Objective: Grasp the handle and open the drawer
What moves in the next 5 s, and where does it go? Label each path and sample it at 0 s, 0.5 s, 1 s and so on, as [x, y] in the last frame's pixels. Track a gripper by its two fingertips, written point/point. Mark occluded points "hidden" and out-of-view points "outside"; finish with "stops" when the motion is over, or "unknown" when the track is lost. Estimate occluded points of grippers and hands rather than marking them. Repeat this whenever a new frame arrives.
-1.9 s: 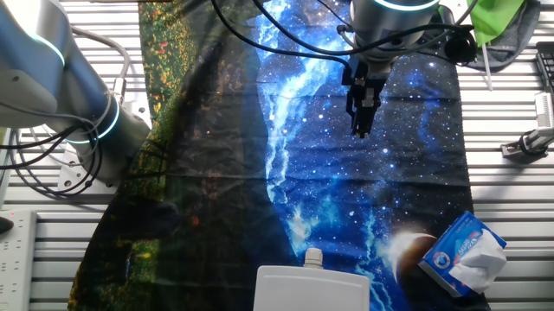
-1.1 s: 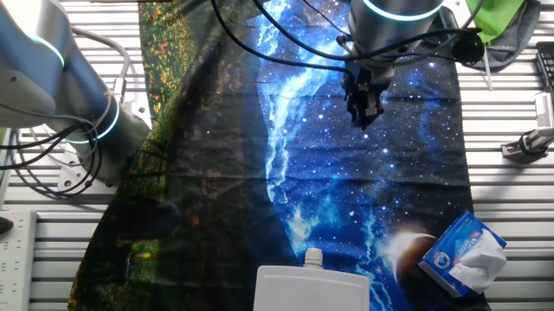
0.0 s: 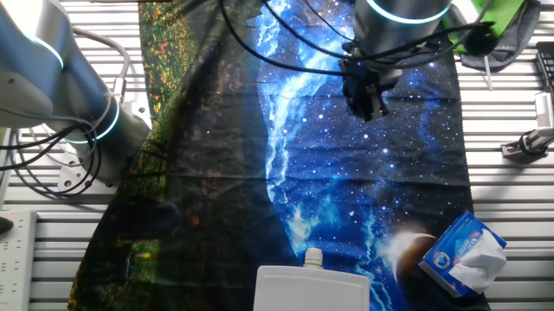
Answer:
gripper: [350, 112]/[350, 112] [351, 107]/[351, 107] [351, 99]/[351, 99] [349, 98]/[349, 98] [346, 106]/[346, 106] [329, 130]/[329, 130] [314, 150]/[314, 150] [310, 173]/[310, 173] [314, 181]/[314, 181] stops

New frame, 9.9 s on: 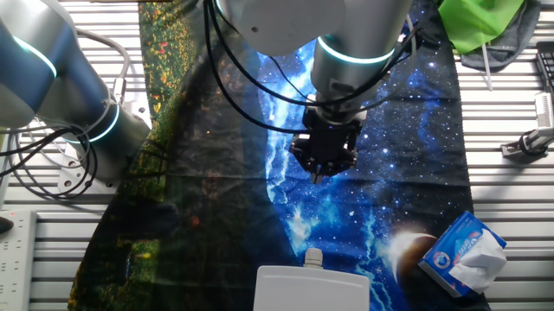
gripper: [315, 181]/[315, 181] [315, 182]/[315, 182] [317, 193]/[317, 193] [313, 203]/[323, 205] [312, 216]/[324, 218] [306, 224]/[327, 226] [304, 235]/[324, 237] [301, 241]/[321, 243] [300, 246]/[320, 248] [298, 251]/[319, 253] [297, 253]/[318, 254]

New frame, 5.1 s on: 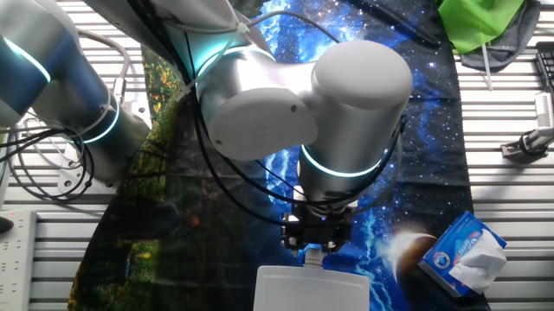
gripper: [297, 253]/[318, 254] [297, 254]/[318, 255] [297, 254]/[318, 256] [297, 254]/[318, 256] [303, 255]/[312, 256] [303, 255]/[312, 256] [304, 254]/[313, 255] [305, 253]/[314, 254] [305, 250]/[315, 251] [307, 244]/[316, 245] [309, 238]/[318, 239]

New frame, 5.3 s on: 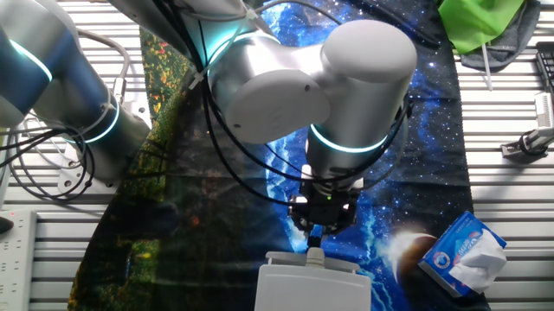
translucent white drawer with black handle: [310, 294] [310, 286] [311, 277] [312, 268] [312, 262] stops
gripper: [310, 237]/[318, 238] [311, 228]/[320, 229] [312, 219]/[321, 220] [312, 210]/[321, 211] [312, 203]/[321, 205] [312, 200]/[321, 202] [313, 200]/[321, 202] [310, 199]/[324, 202] [309, 195]/[329, 200] [316, 195]/[325, 197] [321, 191]/[321, 191]

